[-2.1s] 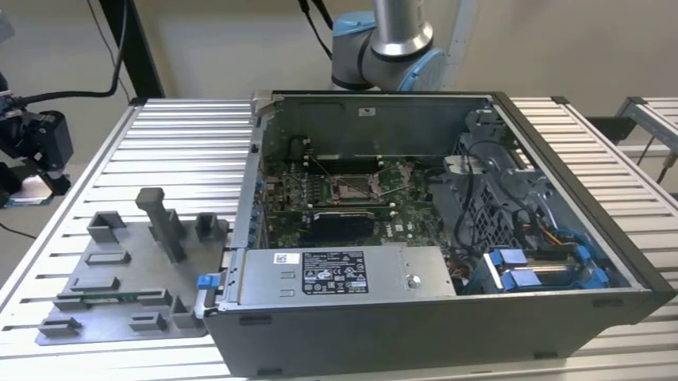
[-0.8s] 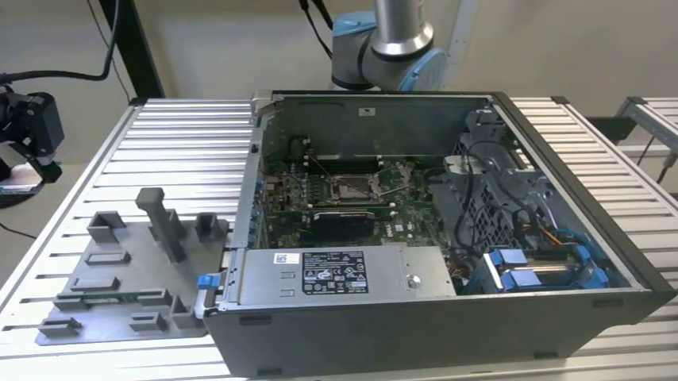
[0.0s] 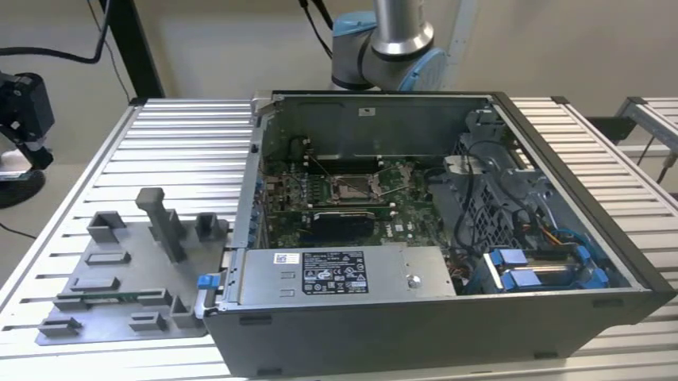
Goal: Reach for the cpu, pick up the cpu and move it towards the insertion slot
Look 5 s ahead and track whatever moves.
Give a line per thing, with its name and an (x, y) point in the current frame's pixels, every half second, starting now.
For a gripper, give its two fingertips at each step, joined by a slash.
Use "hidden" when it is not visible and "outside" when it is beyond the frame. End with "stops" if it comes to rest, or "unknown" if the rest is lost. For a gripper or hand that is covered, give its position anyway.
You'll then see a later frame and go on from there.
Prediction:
square silver CPU: (8, 166) (9, 164) (10, 162) (11, 160) (17, 159) (29, 158) (41, 158) (51, 157) (59, 157) (66, 157) (73, 156)
black two-finger gripper: (0, 164)/(39, 165) (0, 162)/(40, 163) (0, 159)/(42, 161) (0, 157)/(43, 159) (4, 156)/(48, 158) (13, 156)/(59, 157) (22, 156)/(70, 157) (32, 156)/(80, 157) (40, 156)/(88, 157) (47, 156)/(95, 157) (54, 156)/(101, 157)

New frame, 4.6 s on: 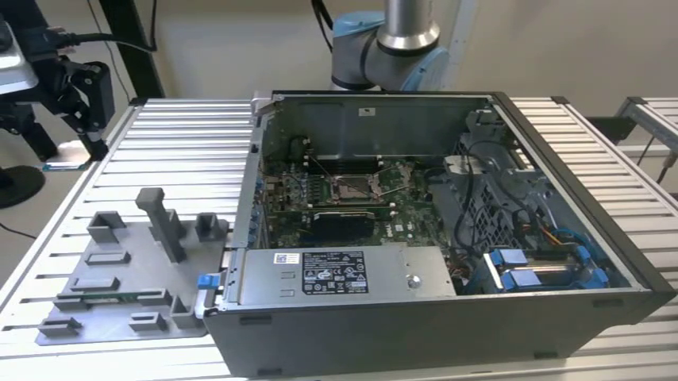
square silver CPU: (68, 157) (75, 156) (81, 156) (88, 156) (96, 156) (104, 156) (110, 156) (115, 156) (119, 156) stops
black two-finger gripper: (49, 156)/(96, 157) (55, 156)/(103, 157) (61, 156)/(109, 157) (68, 156)/(115, 157) (76, 156)/(123, 157) (84, 156)/(131, 157) (90, 156)/(136, 157) (95, 156)/(141, 157) (99, 156)/(145, 157) stops

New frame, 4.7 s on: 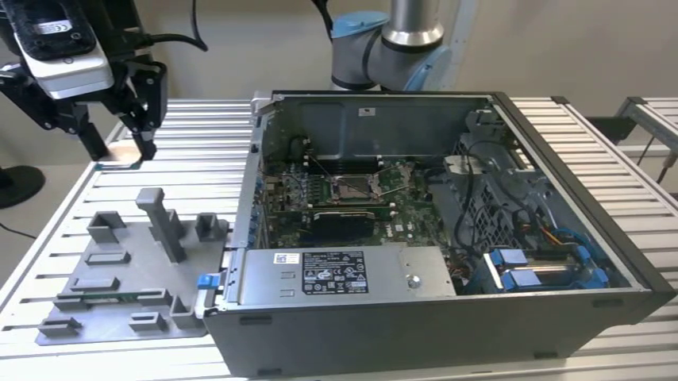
square silver CPU: (120, 156) (124, 155) (128, 155) (132, 155) (132, 155) (132, 155) (139, 155) (149, 155) (162, 153) (173, 153) (185, 153)
black two-finger gripper: (100, 156)/(146, 157) (104, 156)/(150, 156) (108, 156)/(154, 156) (111, 156)/(158, 156) (112, 156)/(159, 156) (112, 156)/(159, 156) (119, 156)/(165, 156) (129, 156)/(176, 156) (141, 156)/(187, 156) (152, 156)/(198, 156) (164, 155)/(210, 155)

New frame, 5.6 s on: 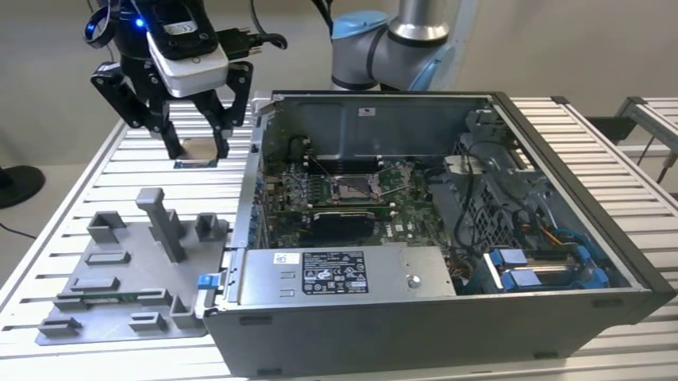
square silver CPU: (197, 152) (205, 152) (212, 152) (218, 152) (227, 151) (234, 151) (241, 151) (248, 151) (256, 151) (263, 151) (271, 150)
black two-finger gripper: (176, 155)/(221, 155) (183, 155)/(230, 155) (190, 155)/(237, 155) (196, 155)/(243, 155) (204, 155)/(251, 155) (211, 155)/(258, 154) (218, 154)/(265, 153) (226, 153)/(272, 153) (233, 153)/(280, 153) (241, 153)/(287, 153) (249, 153)/(294, 153)

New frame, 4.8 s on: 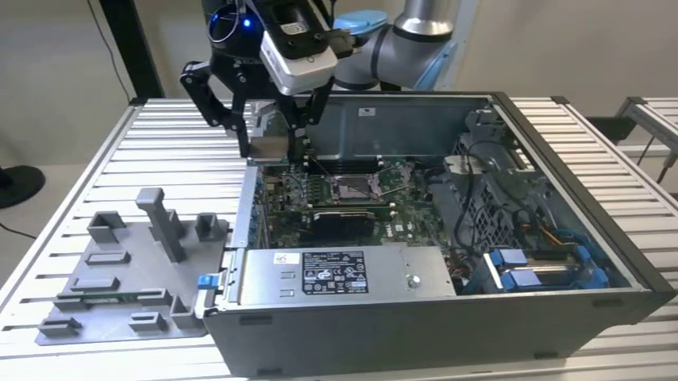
square silver CPU: (268, 150) (276, 150) (283, 150) (289, 150) (297, 150) (305, 150) (313, 149) (321, 149) (331, 149) (344, 148) (358, 148)
black two-finger gripper: (246, 153)/(291, 153) (253, 153)/(298, 153) (259, 153)/(305, 153) (266, 153)/(312, 153) (274, 153)/(320, 153) (282, 153)/(328, 153) (290, 153)/(336, 153) (299, 152)/(344, 152) (309, 152)/(354, 152) (323, 152)/(368, 152) (336, 151)/(381, 151)

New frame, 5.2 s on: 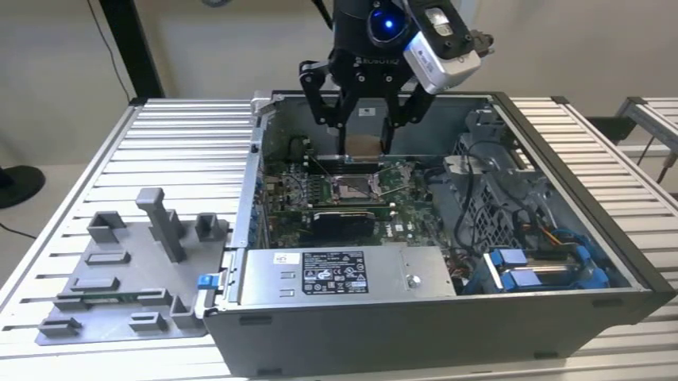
square silver CPU: (363, 148) (375, 148) (383, 147) (388, 147) (391, 147) (391, 145) (389, 141) (387, 135) (385, 128) (383, 124) (381, 122)
black two-finger gripper: (341, 151)/(386, 151) (352, 151)/(397, 151) (361, 151)/(406, 150) (367, 150)/(410, 150) (369, 150)/(413, 150) (369, 149)/(413, 149) (367, 145)/(411, 145) (366, 139)/(408, 139) (364, 132)/(405, 132) (363, 128)/(403, 128) (362, 125)/(402, 125)

